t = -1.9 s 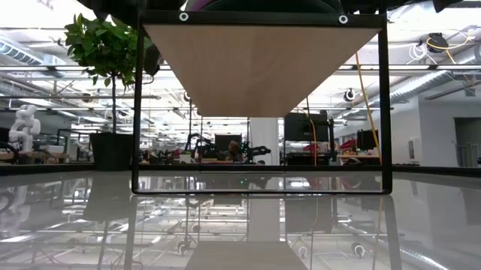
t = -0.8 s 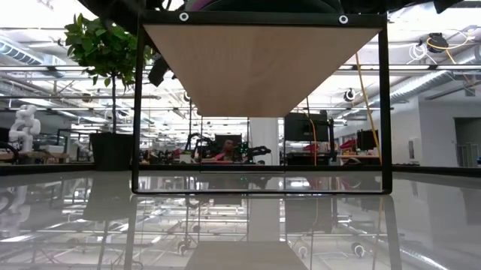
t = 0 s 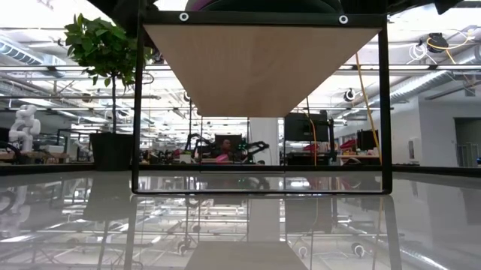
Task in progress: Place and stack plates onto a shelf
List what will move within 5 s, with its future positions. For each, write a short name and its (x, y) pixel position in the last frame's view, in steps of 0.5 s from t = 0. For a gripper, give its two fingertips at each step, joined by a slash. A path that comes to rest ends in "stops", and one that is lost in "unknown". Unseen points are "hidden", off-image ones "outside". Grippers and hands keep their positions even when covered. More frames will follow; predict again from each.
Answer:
robot's left gripper: (186, 55)/(185, 52) (163, 73)/(161, 71) (148, 66)/(148, 66) (130, 81)/(130, 81) (124, 88)/(124, 88) (119, 75)/(118, 75) stops
robot's right gripper: (316, 13)/(309, 20) (322, 27)/(320, 28) (333, 42)/(333, 42) (339, 61)/(339, 62) (346, 81)/(346, 81) (347, 80)/(347, 80) (359, 92)/(359, 92) (366, 92)/(366, 92) (369, 89)/(369, 89) (372, 77)/(372, 77) (372, 80)/(372, 80)

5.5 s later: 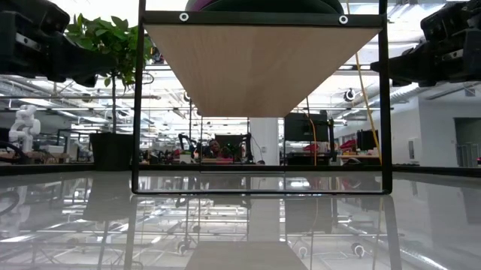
robot's left gripper: (115, 60)/(115, 60) (108, 52)/(108, 52) (107, 54)/(107, 54) (107, 56)/(107, 56) (113, 62)/(113, 62) stops

